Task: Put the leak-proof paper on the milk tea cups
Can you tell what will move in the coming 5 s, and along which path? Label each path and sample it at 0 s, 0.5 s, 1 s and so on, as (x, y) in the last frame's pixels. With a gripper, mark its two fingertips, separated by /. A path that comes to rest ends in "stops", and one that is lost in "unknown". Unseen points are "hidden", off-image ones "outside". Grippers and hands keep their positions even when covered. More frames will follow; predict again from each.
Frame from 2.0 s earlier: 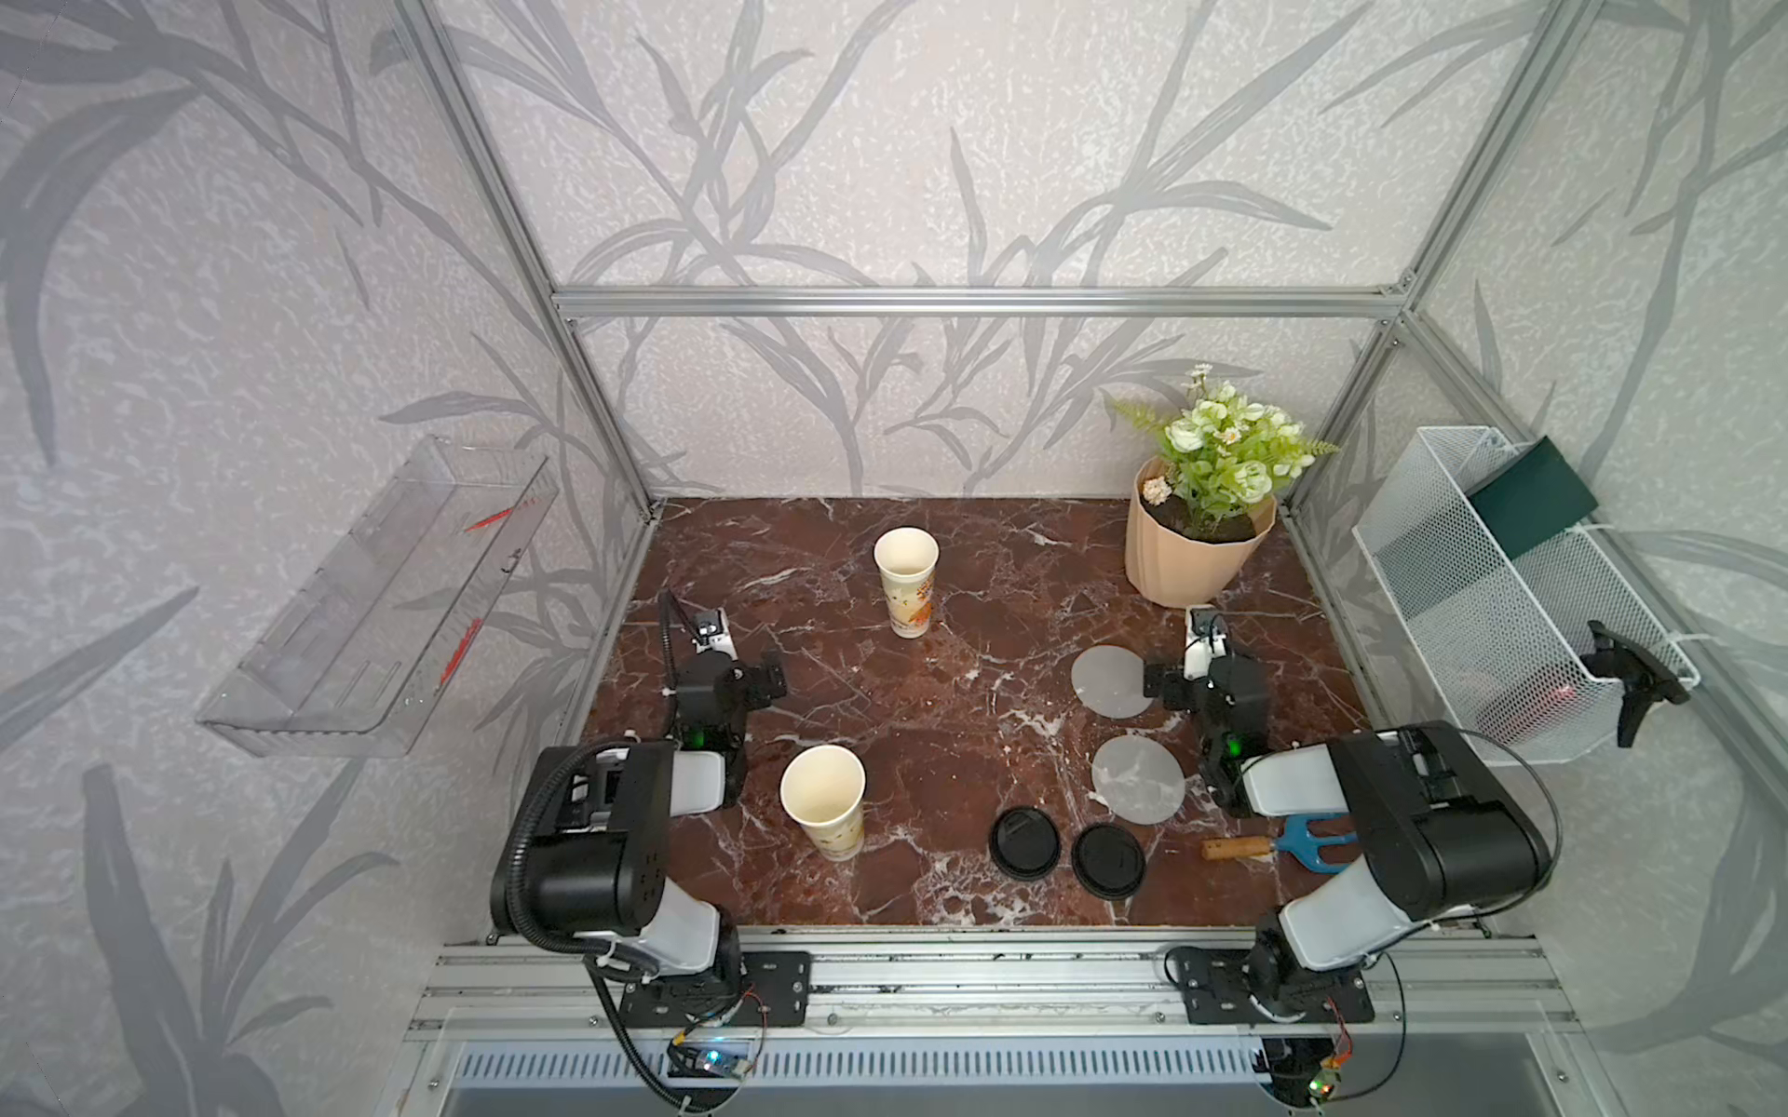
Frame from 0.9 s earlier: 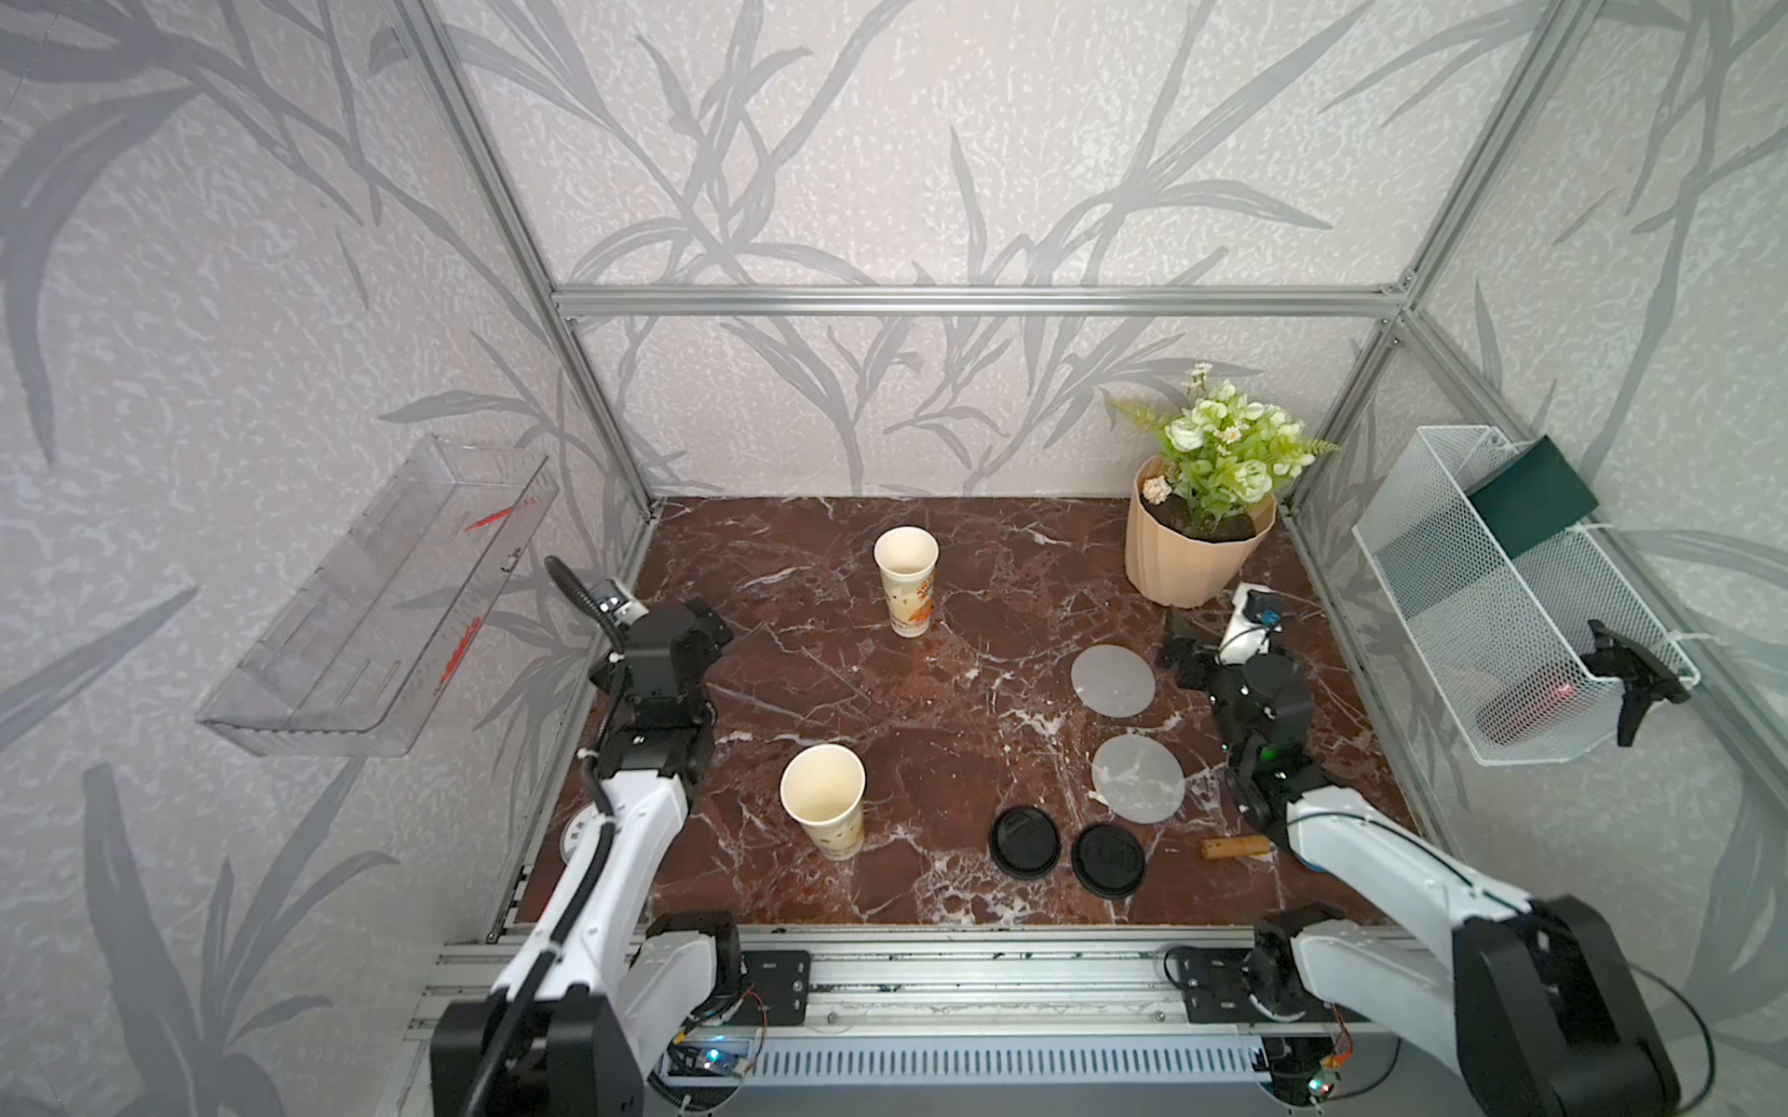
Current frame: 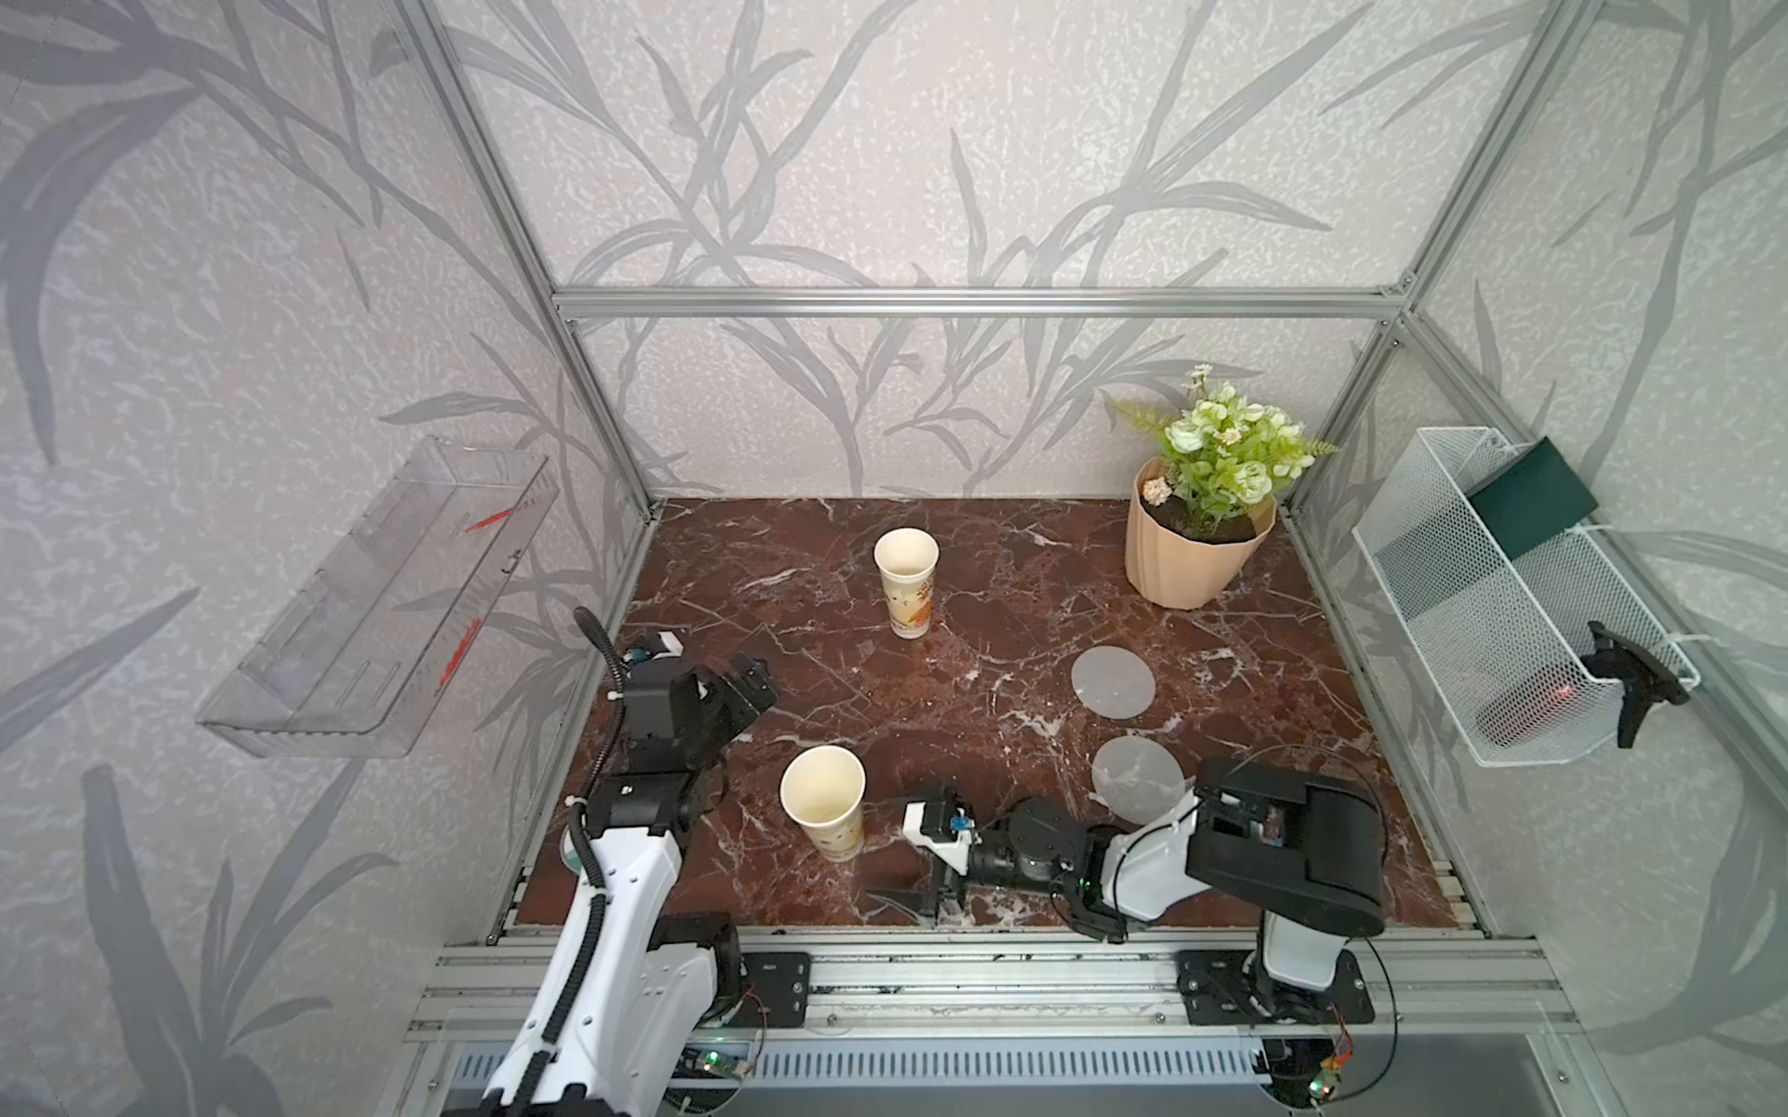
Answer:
paper milk tea cup: (824, 799) (824, 799) (819, 796) (819, 791) (859, 763) (947, 681) (977, 675) stops
right gripper: (869, 896)/(880, 841) (830, 868)/(855, 821) (804, 852)/(839, 807) (797, 836)/(835, 800) (834, 792)/(871, 765) (922, 699)/(960, 681) (946, 698)/(994, 678) (953, 719)/(1008, 688) (986, 709)/(1029, 672) (1056, 679)/(1072, 643) (1094, 679)/(1098, 641)

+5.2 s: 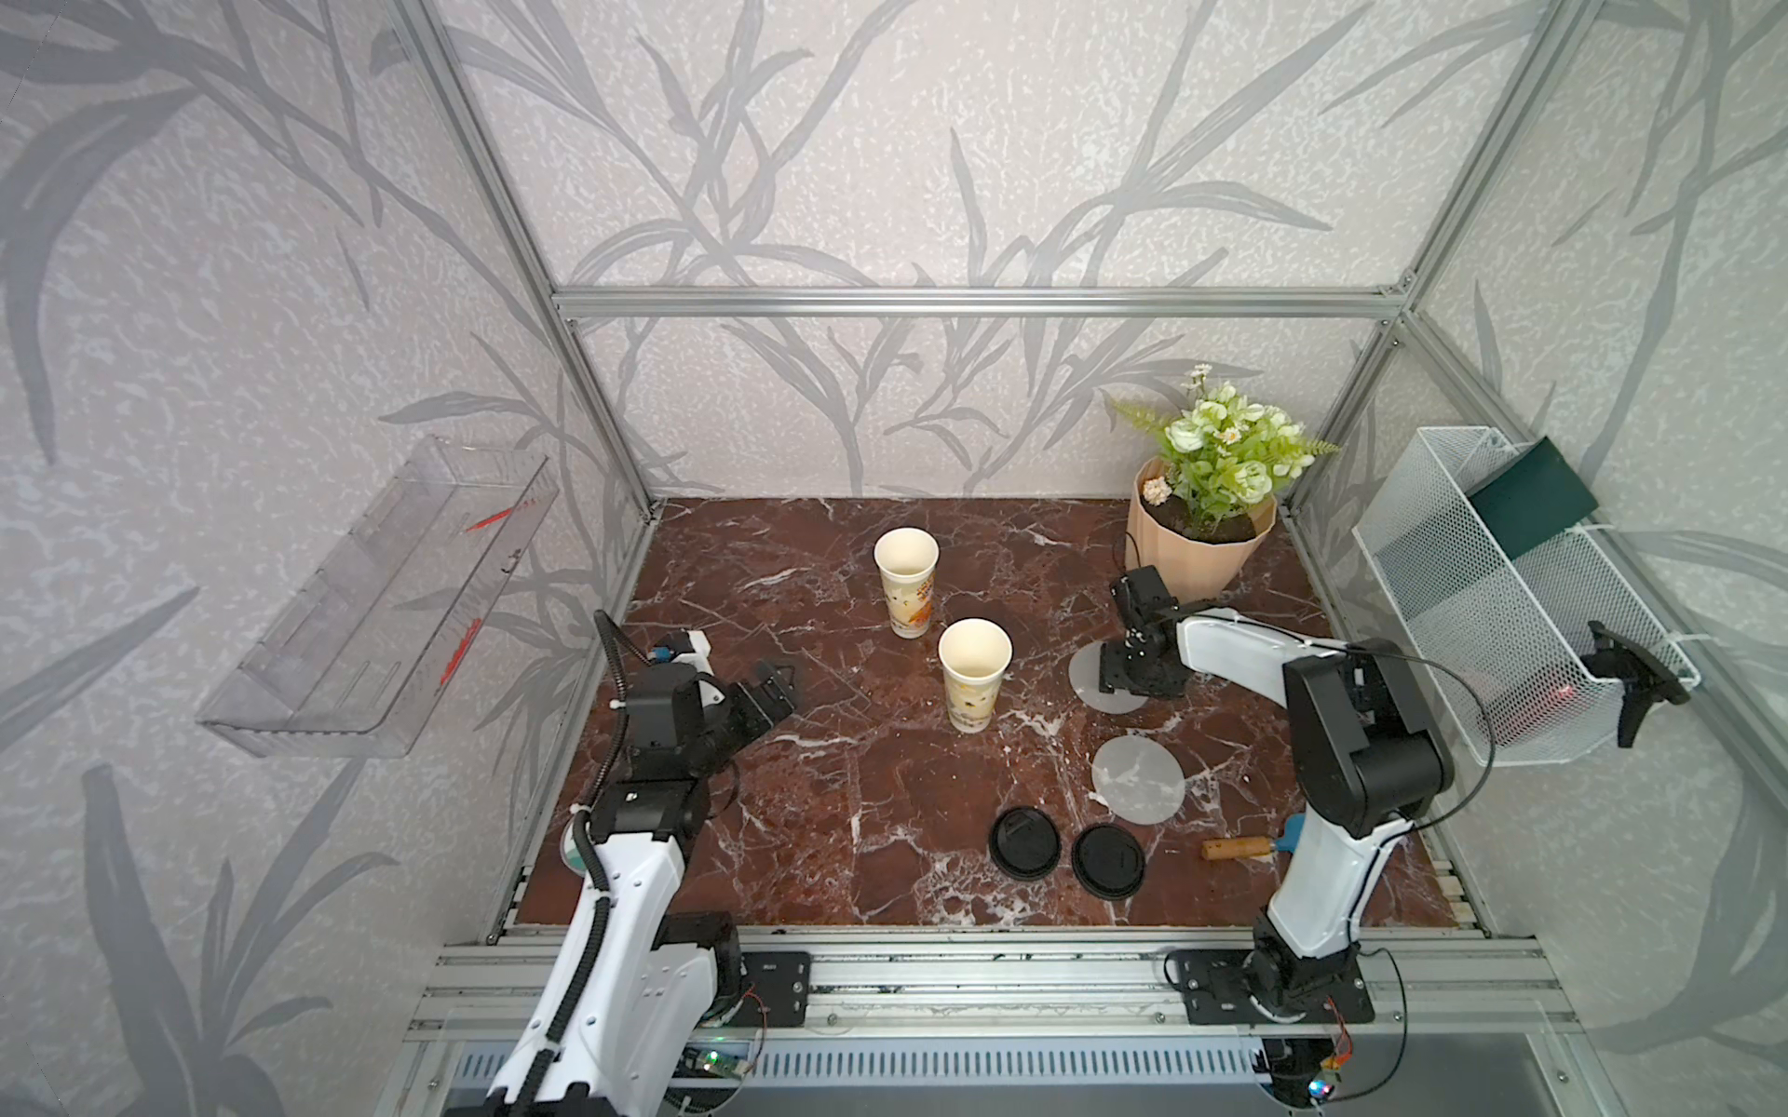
round translucent leak-proof paper: (1109, 679) (1120, 673) (1116, 662) (1099, 644) (1047, 624) (1005, 623) (1001, 614) (1001, 613) (995, 640) (974, 648) (969, 649)
left gripper: (799, 698)/(788, 665) (796, 698)/(785, 665) (849, 705)/(840, 671) (906, 702)/(901, 669) (961, 663)/(963, 640) (994, 622)/(994, 611) (1004, 607)/(1004, 597) (1007, 602)/(1007, 593) (984, 629)/(984, 621) (960, 637)/(960, 630) (951, 637)/(951, 631)
right gripper: (1101, 687)/(1104, 648) (1112, 681)/(1112, 662) (1115, 673)/(1115, 659) (1106, 658)/(1106, 648) (1060, 639)/(1060, 630) (1024, 642)/(1025, 630) (1042, 639)/(1047, 615) (1055, 638)/(1061, 605) (1046, 644)/(1046, 612) (1016, 648)/(1019, 624) (1002, 651)/(1003, 633)

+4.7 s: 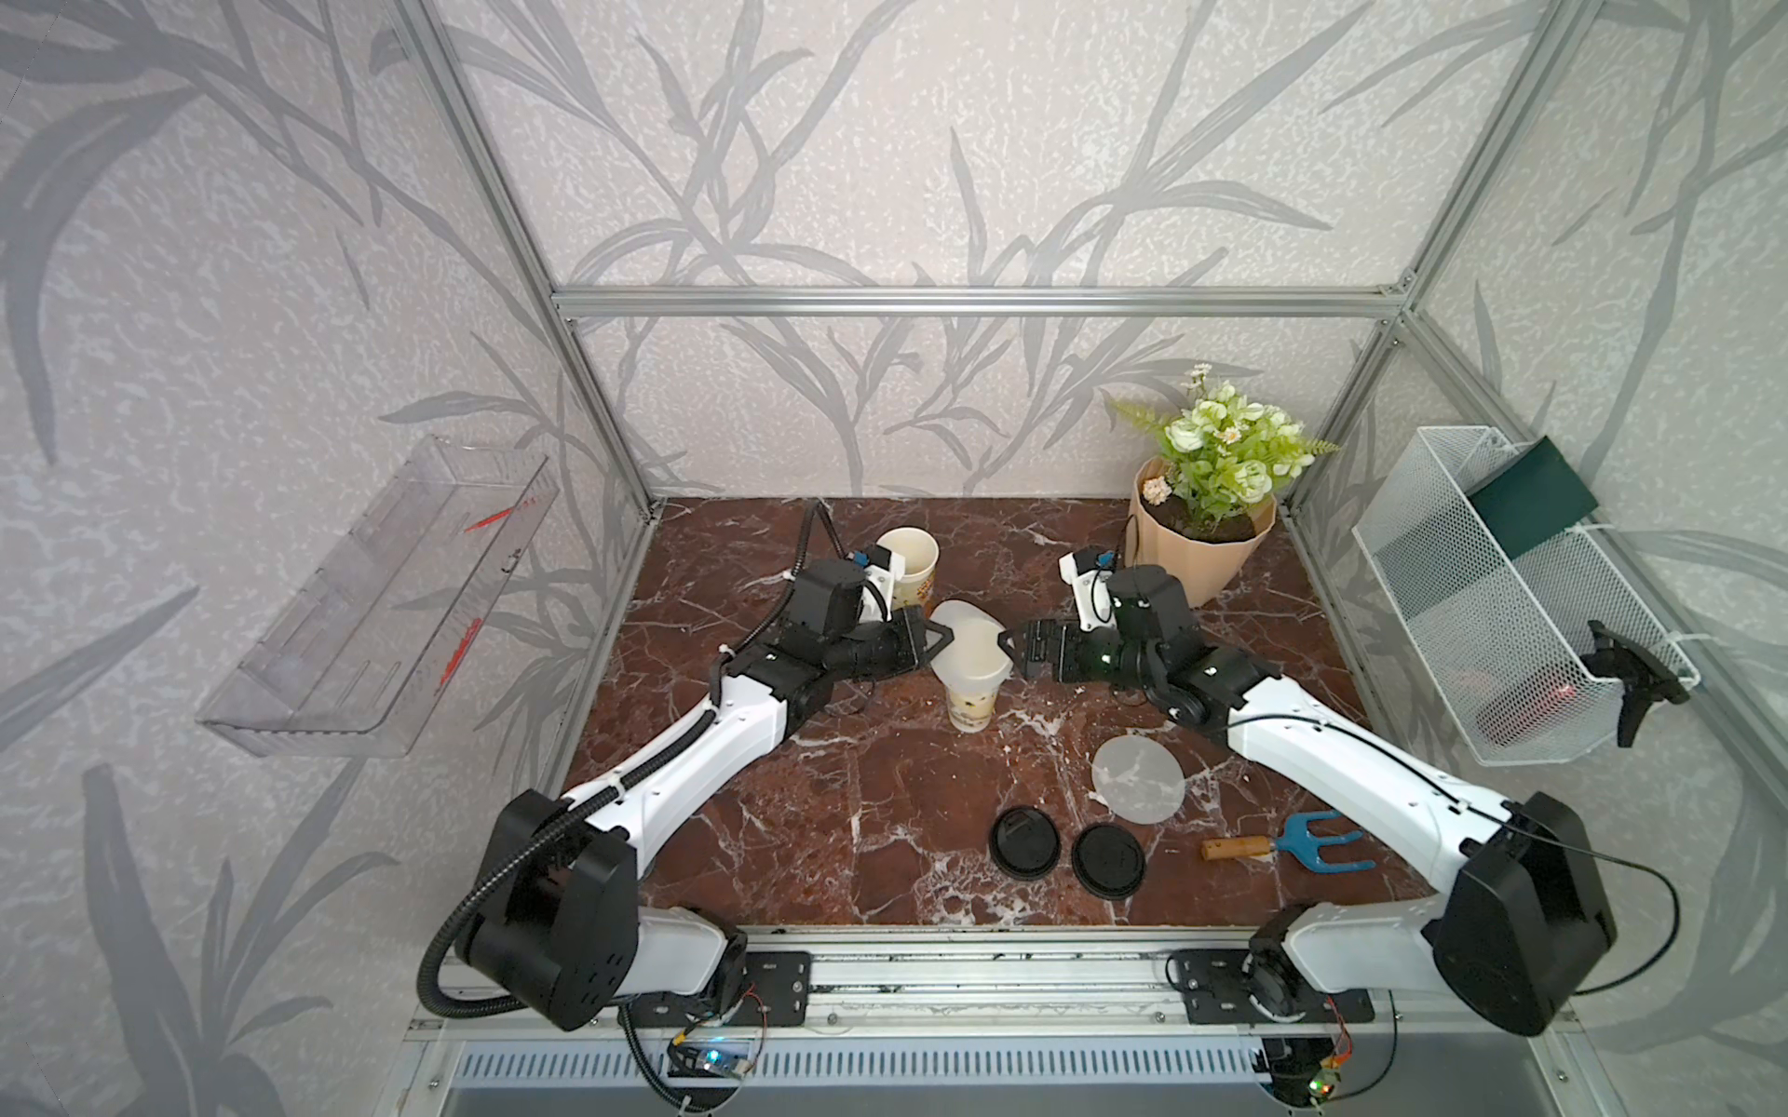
black cup lid: (1025, 841) (1025, 841) (1025, 841) (1025, 841) (1025, 841) (1025, 841) (1025, 841) (1027, 834) (1029, 822) (1034, 765) (1000, 697)
left gripper: (953, 637)/(953, 631) (950, 637)/(950, 631) (947, 637)/(947, 631) (947, 638)/(946, 630) (947, 639)/(945, 629) (934, 639)/(928, 615) (913, 655)/(903, 621) (904, 666)/(892, 633) (901, 669)/(890, 635) (897, 676)/(886, 642) (907, 669)/(898, 634)
right gripper: (1000, 651)/(1003, 631) (1003, 651)/(1003, 634) (1003, 651)/(1003, 637) (1010, 659)/(1010, 640) (1017, 667)/(1017, 644) (1013, 782)/(1020, 751) (1007, 861)/(1015, 826) (1009, 856)/(1014, 826) (1014, 845)/(1019, 821) (1031, 796)/(1037, 776) (993, 721)/(1000, 700)

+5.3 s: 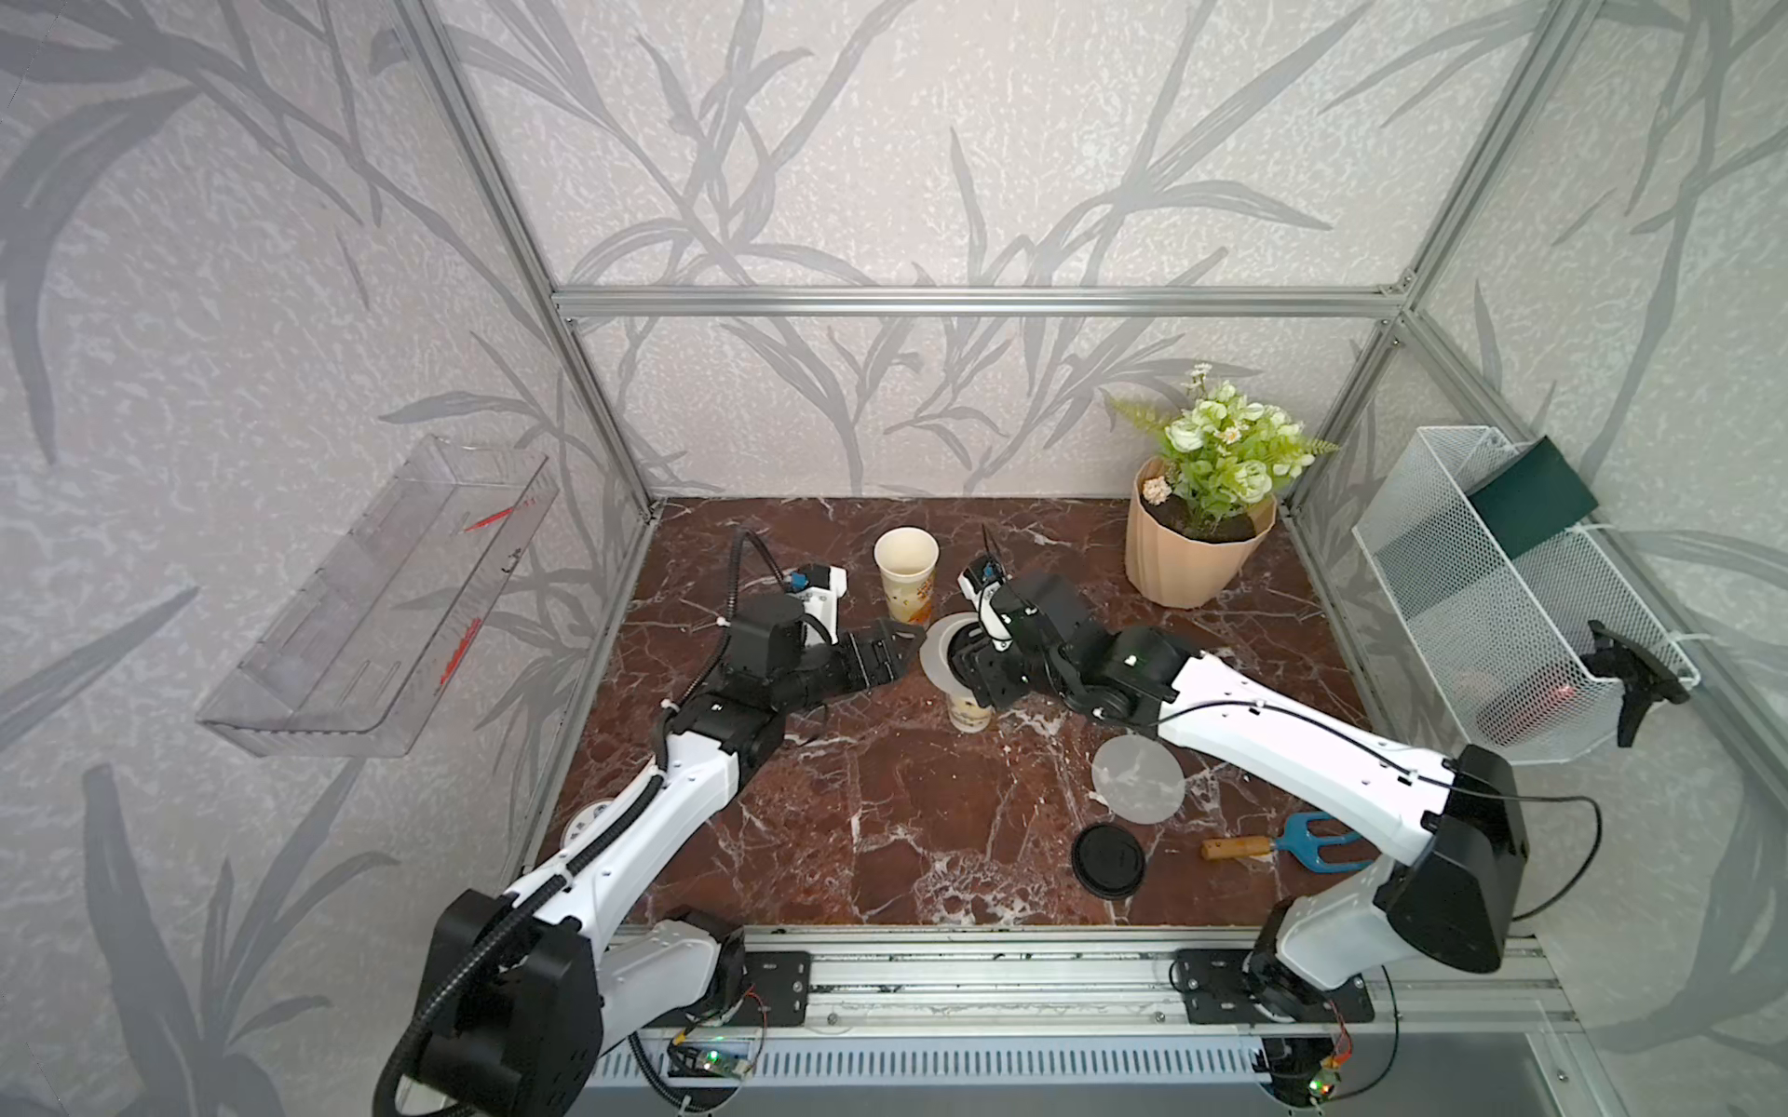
left gripper: (913, 665)/(905, 628) (917, 659)/(909, 622) (926, 653)/(918, 619) (937, 644)/(929, 617) (943, 634)/(938, 619) (940, 630)/(938, 619) (934, 629)/(931, 618) (932, 629)/(929, 618) (936, 630)/(933, 619) (941, 628)/(937, 612) (955, 623)/(949, 594)

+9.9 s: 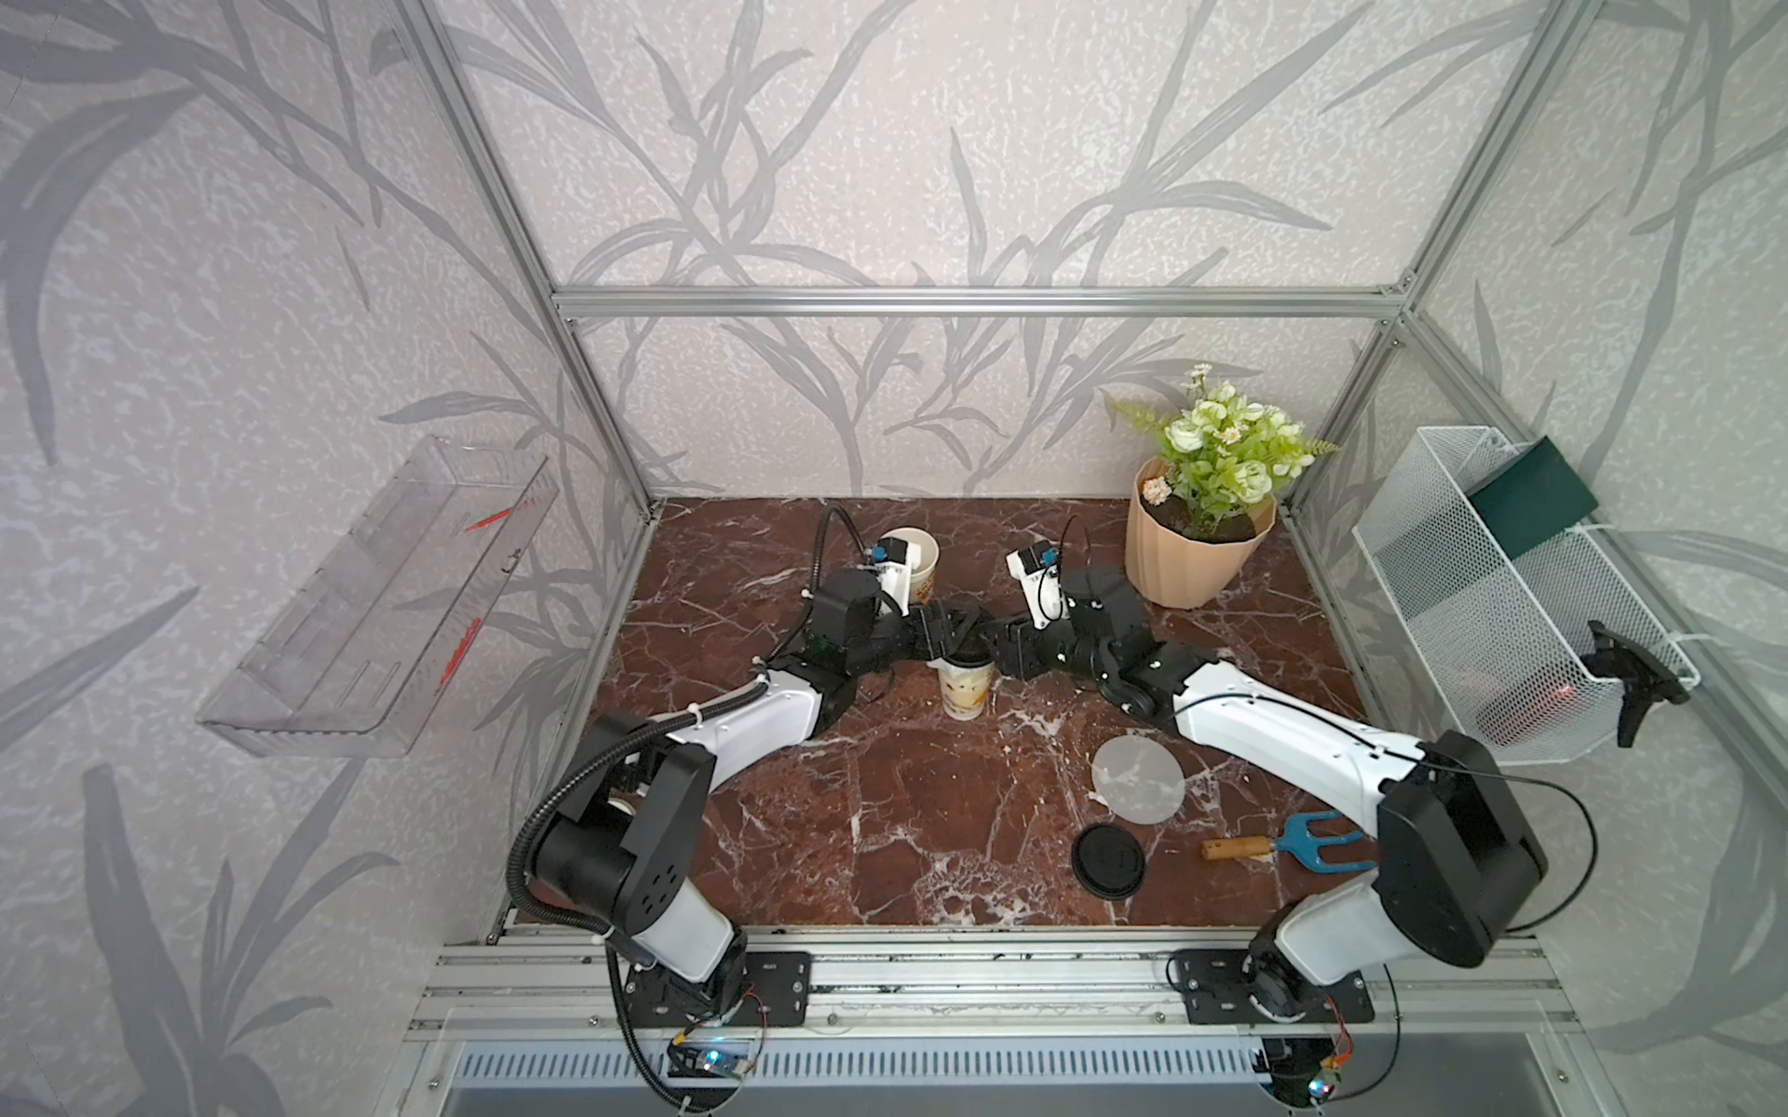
left gripper: (964, 645)/(958, 612) (956, 645)/(950, 612) (934, 652)/(922, 621) (932, 642)/(925, 625) (938, 631)/(931, 619) (942, 631)/(933, 617) (940, 631)/(932, 618) (937, 630)/(932, 619) (941, 626)/(935, 615) (940, 618)/(933, 602) (939, 609)/(930, 586)

